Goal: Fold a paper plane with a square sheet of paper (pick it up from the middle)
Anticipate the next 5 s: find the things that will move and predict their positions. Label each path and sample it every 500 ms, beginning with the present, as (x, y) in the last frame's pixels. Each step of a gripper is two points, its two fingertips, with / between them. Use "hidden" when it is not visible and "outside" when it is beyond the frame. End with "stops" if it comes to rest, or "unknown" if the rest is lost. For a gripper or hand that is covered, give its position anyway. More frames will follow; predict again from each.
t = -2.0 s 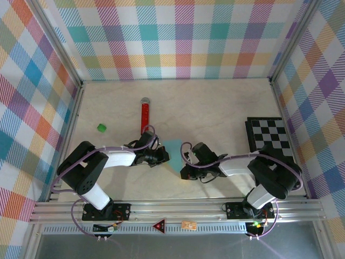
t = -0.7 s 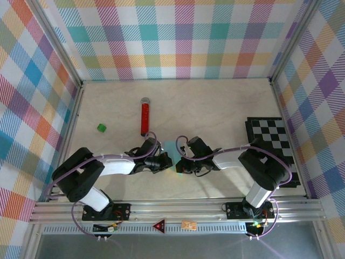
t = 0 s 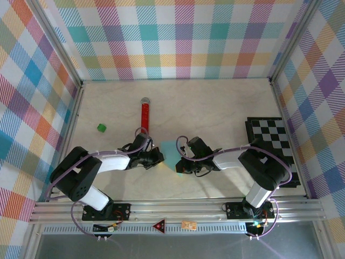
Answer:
robot's left gripper: (163, 159)/(163, 159) (158, 156)/(159, 155) (160, 153)/(164, 151) (160, 156)/(166, 152) (160, 157)/(166, 154) (158, 156)/(164, 153) (159, 156)/(166, 153) (163, 155)/(168, 152) (167, 154)/(169, 152) (166, 152)/(166, 152) (164, 150)/(165, 150)
robot's right gripper: (176, 171)/(177, 171) (179, 171)/(179, 171) (186, 156)/(190, 156) (183, 162)/(188, 163) (181, 160)/(187, 161) (177, 160)/(184, 160) (182, 163)/(186, 163) (182, 163)/(186, 163) (182, 163)/(186, 163) (184, 159)/(190, 160) (193, 153)/(203, 154)

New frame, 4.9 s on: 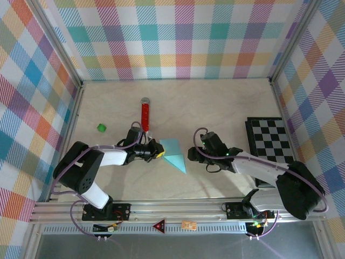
robot's left gripper: (164, 151)/(165, 151) (164, 152)/(165, 151) (165, 148)/(169, 145) (167, 148)/(171, 145) (168, 148)/(172, 144) (168, 149)/(172, 145) (168, 149)/(172, 145) (170, 147)/(171, 146) (168, 145)/(168, 145) stops
robot's right gripper: (190, 154)/(200, 155) (195, 150)/(213, 153) (197, 150)/(214, 154) (191, 155)/(202, 154) (179, 159)/(181, 159) (183, 165)/(184, 165) (184, 166)/(185, 166) (183, 166)/(186, 166) (179, 158)/(186, 156) (178, 163)/(183, 156) (178, 160)/(182, 155)

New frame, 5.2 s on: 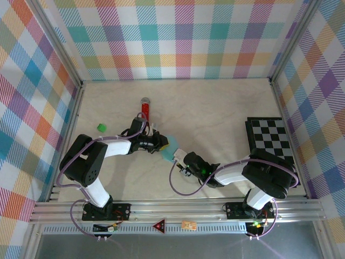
robot's left gripper: (168, 144)/(169, 143) (168, 144)/(169, 143) (168, 145)/(169, 144) (168, 145)/(169, 144) (164, 144)/(169, 140) (158, 144)/(164, 140) (154, 144)/(162, 139) (157, 143)/(163, 139) (165, 145)/(167, 144) (171, 147)/(172, 147) (172, 147)/(173, 146)

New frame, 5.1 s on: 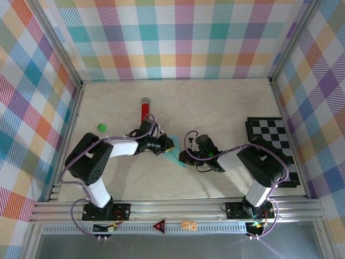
robot's left gripper: (174, 147)/(175, 146) (175, 148)/(176, 147) (174, 148)/(175, 148) (175, 146)/(176, 146) (172, 144)/(173, 143) (174, 148)/(175, 148) (175, 147)/(176, 147) (176, 147)/(177, 147) (176, 147)/(177, 146) (167, 147)/(168, 147) (166, 152)/(166, 152)

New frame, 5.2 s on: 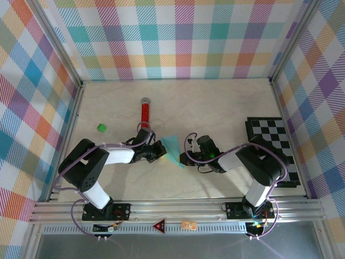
robot's left gripper: (166, 153)/(166, 153) (164, 155)/(164, 154) (165, 154)/(166, 153) (172, 147)/(172, 147) stops
robot's right gripper: (179, 159)/(179, 159) (178, 160)/(179, 160) (177, 160)/(177, 160) (177, 159)/(177, 159) (177, 159)/(177, 159) (177, 159)/(177, 159) (177, 159)/(177, 159) (176, 159)/(178, 160) (179, 167)/(180, 167) (179, 165)/(183, 166) (175, 154)/(175, 154)

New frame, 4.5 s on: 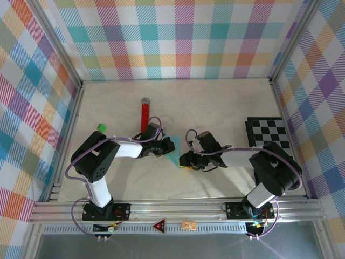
light blue paper sheet: (172, 150) (172, 150) (172, 150) (172, 150) (172, 151) (172, 152) (171, 153) (170, 154) (169, 154) (169, 155) (173, 160)
robot's left gripper: (174, 149)/(174, 148) (174, 148)/(174, 148) (174, 148)/(174, 148) (174, 148)/(174, 148) (174, 148)/(174, 148) (174, 149)/(174, 149) (173, 150)/(173, 150) (171, 151)/(171, 151) (170, 152)/(170, 152) (169, 153)/(169, 152) (175, 154)/(175, 154)
robot's right gripper: (179, 165)/(183, 166) (174, 154)/(175, 154) (174, 159)/(174, 159) (175, 163)/(176, 163) (176, 164)/(176, 165) (177, 167)/(178, 167) (180, 171)/(180, 171) (182, 167)/(183, 167) (173, 159)/(173, 159) (175, 165)/(175, 165) (181, 169)/(181, 170)

